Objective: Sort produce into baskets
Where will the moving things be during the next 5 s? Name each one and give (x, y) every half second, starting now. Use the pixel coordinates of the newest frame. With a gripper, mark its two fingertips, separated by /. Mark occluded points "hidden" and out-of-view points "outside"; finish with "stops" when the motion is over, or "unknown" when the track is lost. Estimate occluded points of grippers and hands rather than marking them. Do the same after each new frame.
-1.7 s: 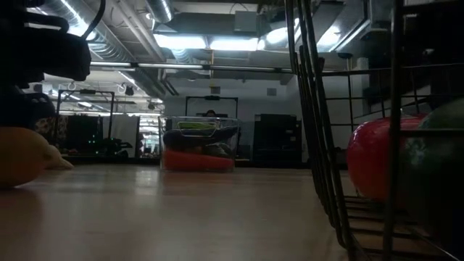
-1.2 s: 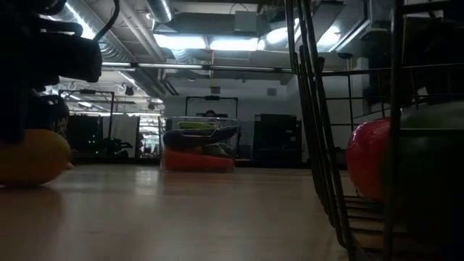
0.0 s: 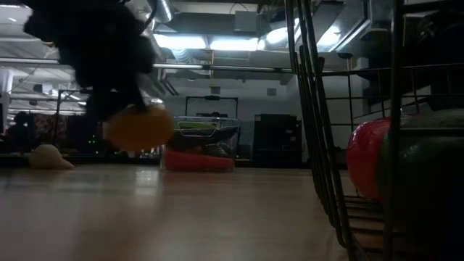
yellow lemon: (139, 128) (175, 113) (201, 106) (194, 115) (223, 61) (287, 28) (343, 5) (351, 13) (373, 35) hidden hidden
robot's left gripper: (138, 136)/(144, 113) (211, 84)/(219, 65) (195, 106)/(206, 97) (188, 116)/(200, 108) (218, 69)/(223, 47) outside (335, 4)/outside (332, 31)/outside (337, 25)/outside (322, 28)/outside (177, 72)/(180, 46)

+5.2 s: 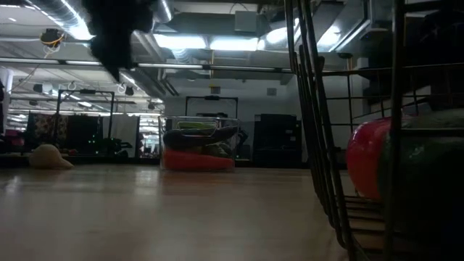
beige garlic bulb: (49, 158) (49, 158) (49, 158) (49, 158) (49, 158) (49, 158) (49, 158) (88, 140) (127, 121) (161, 107) (173, 109)
robot's left gripper: (123, 83)/(131, 70) (63, 122)/(83, 127) (48, 144)/(61, 149) (43, 154)/(57, 160) (58, 163)/(70, 168) (45, 161)/(54, 166) (46, 161)/(55, 165) (68, 150)/(79, 152) (131, 130)/(142, 124) (165, 107)/(174, 99) (183, 103)/(191, 95)

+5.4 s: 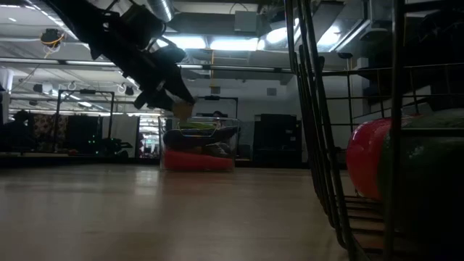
beige garlic bulb: (183, 110) (194, 122) (200, 129) stops
robot's left gripper: (183, 112)/(193, 102) (192, 92)/(201, 76) (170, 41)/(173, 24) (155, 37)/(156, 34) (136, 41)/(136, 41) (119, 38)/(119, 38) (117, 42)/(117, 42) (117, 41)/(117, 41) (116, 30)/(116, 30) (120, 36)/(120, 36) (122, 56)/(122, 56)

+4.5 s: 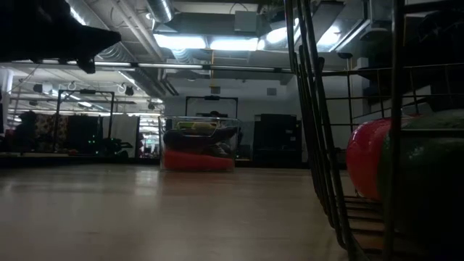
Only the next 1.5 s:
robot's left gripper: (120, 36)/(120, 36) (122, 56)/(122, 56) (122, 61)/(122, 61) (122, 61)/(122, 61)

